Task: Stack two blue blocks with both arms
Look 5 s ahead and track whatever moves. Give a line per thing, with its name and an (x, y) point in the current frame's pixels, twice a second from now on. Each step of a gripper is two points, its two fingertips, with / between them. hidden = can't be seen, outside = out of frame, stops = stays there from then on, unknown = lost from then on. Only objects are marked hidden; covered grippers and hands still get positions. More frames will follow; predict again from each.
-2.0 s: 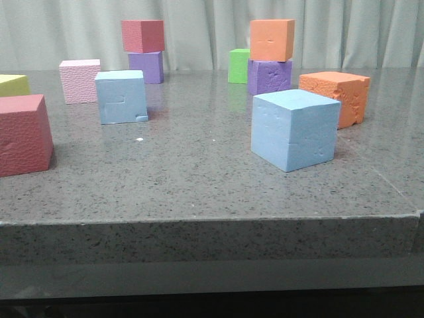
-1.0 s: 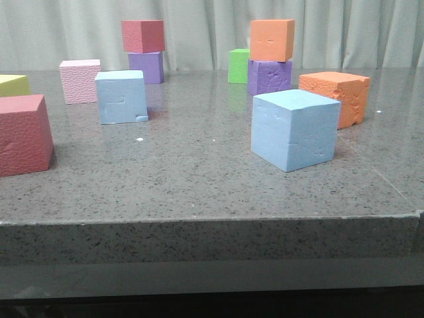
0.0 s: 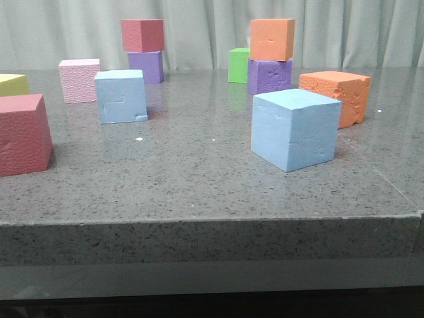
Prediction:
light blue foam block: (295, 129) (295, 129) (295, 129) (295, 129) (295, 129) (295, 129) (295, 127) (294, 122) (280, 122) (224, 131) (180, 141)
robot's right gripper: outside outside outside outside outside/(417, 8) (243, 44)/(296, 53) (254, 48)/(306, 56) (250, 95)/(299, 98) (244, 79)/(284, 83) (143, 75)/(191, 78) (132, 99)/(191, 100)

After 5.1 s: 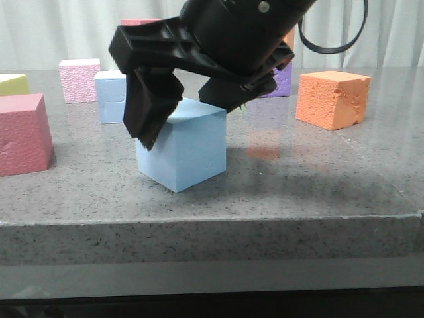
dented light blue foam block: (121, 97) (121, 97) (121, 97) (121, 97) (121, 97) (121, 97) (121, 97) (121, 97) (122, 96) (124, 83) (125, 26)
robot's left gripper: outside outside outside outside outside outside outside (107, 37)/(156, 32) (114, 55)/(159, 51) (118, 44)/(150, 41) outside
robot's right gripper: (130, 98)/(191, 99) outside outside outside outside outside stops

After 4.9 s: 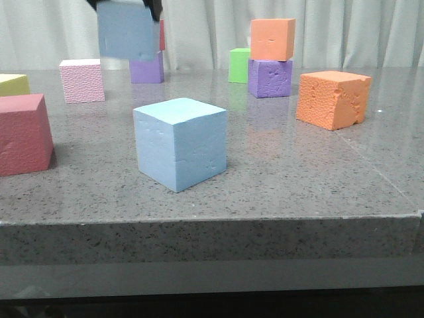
dented light blue foam block: (128, 30) (115, 5) (146, 45) (165, 75) stops
robot's left gripper: outside outside outside (154, 8)/outside (157, 3)/outside outside outside outside outside outside outside

